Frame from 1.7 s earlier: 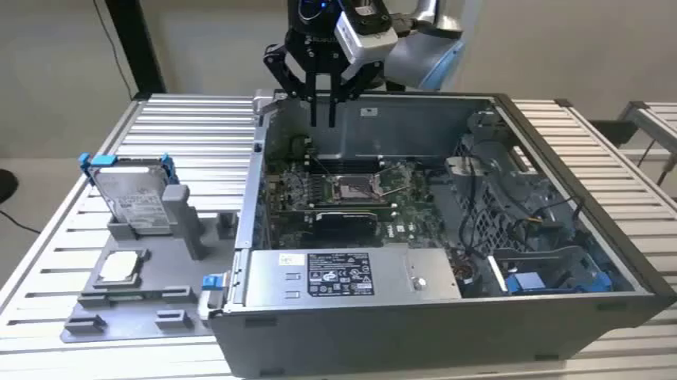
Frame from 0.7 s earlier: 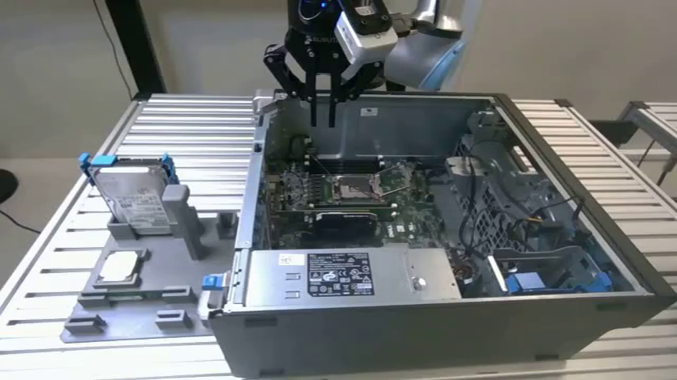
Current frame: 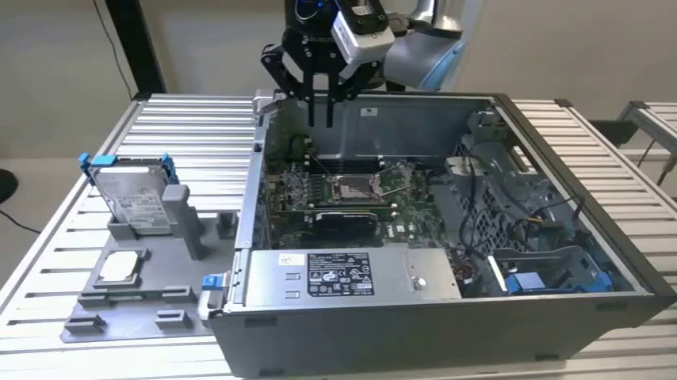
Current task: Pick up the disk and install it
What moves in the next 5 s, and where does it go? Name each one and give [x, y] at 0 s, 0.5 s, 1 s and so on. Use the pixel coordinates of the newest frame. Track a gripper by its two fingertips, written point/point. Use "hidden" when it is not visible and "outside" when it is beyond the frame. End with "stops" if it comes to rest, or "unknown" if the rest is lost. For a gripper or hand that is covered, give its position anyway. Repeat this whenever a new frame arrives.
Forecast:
gripper: [359, 113]/[291, 112] [358, 113]/[291, 112] [325, 121]/[325, 121] [325, 121]/[325, 121] [324, 121]/[324, 121] [321, 120]/[321, 120] [317, 119]/[317, 119] [311, 118]/[311, 118] [304, 117]/[304, 117] [296, 116]/[296, 116] [286, 115]/[286, 115]

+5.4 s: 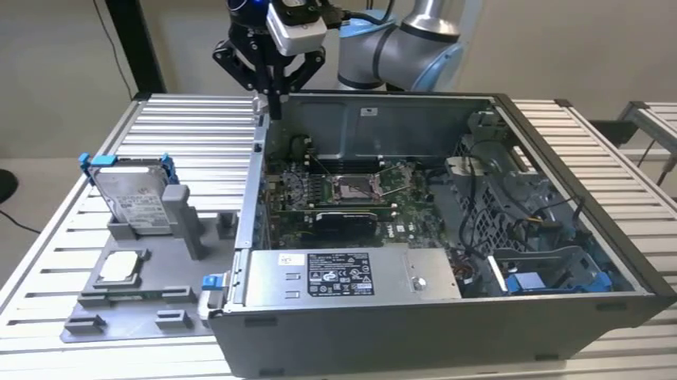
gripper: [279, 114]/[279, 114] [270, 113]/[270, 113] [261, 112]/[261, 112] [252, 111]/[252, 111] [243, 110]/[243, 110] [234, 110]/[234, 110] [228, 110]/[228, 110] [227, 110]/[227, 110] stops

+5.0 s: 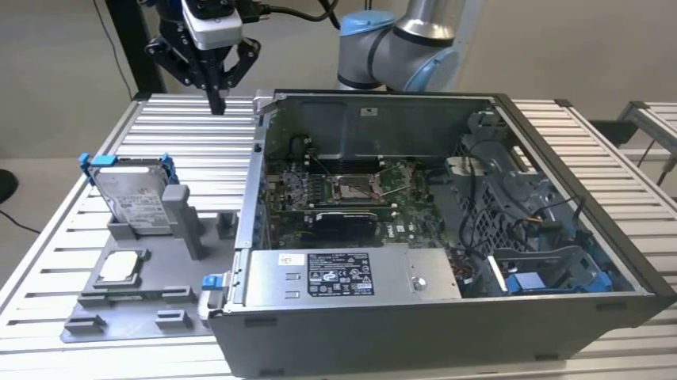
gripper: [222, 109]/[222, 109] [219, 109]/[219, 109] [216, 109]/[216, 109] [212, 109]/[212, 109] [208, 109]/[208, 109] [205, 109]/[205, 109] [201, 109]/[201, 109] [196, 109]/[196, 109] [185, 109]/[185, 109] [172, 109]/[172, 109] [155, 109]/[155, 109]

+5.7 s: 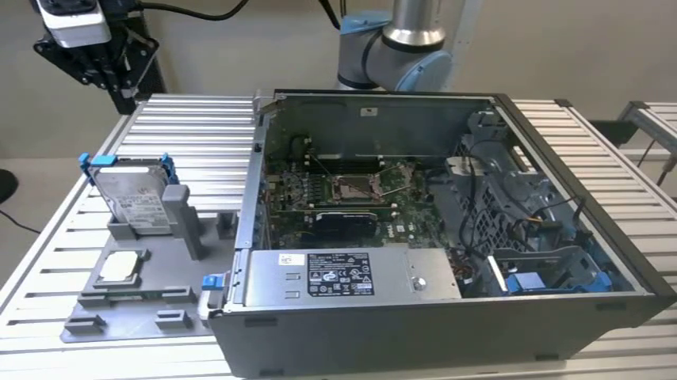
gripper: [130, 110]/[130, 110] [113, 113]/[113, 113] [103, 117]/[103, 117] [98, 120]/[98, 120] [93, 122]/[93, 122] [90, 122]/[90, 122] [88, 123]/[88, 123] stops

